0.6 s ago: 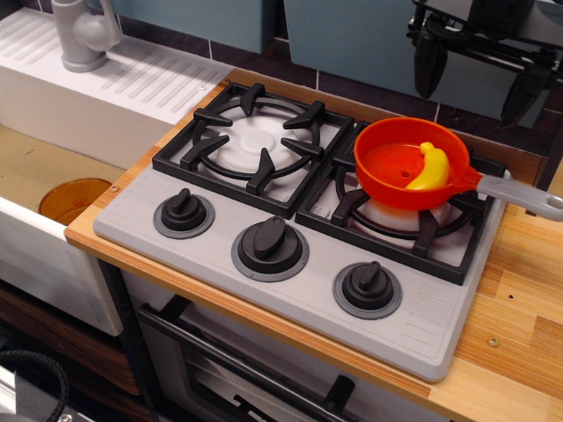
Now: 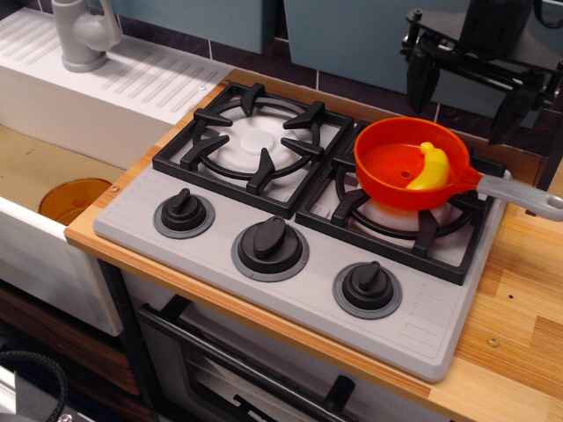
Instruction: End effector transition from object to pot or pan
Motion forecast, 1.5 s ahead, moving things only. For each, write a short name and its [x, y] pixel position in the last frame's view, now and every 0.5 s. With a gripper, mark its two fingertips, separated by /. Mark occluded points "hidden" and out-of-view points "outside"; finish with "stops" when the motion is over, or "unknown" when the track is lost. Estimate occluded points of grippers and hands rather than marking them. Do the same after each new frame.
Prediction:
black robot gripper: [416, 113]/[494, 144] [376, 107]/[448, 136] [369, 98]/[439, 130] [340, 125]/[404, 155]

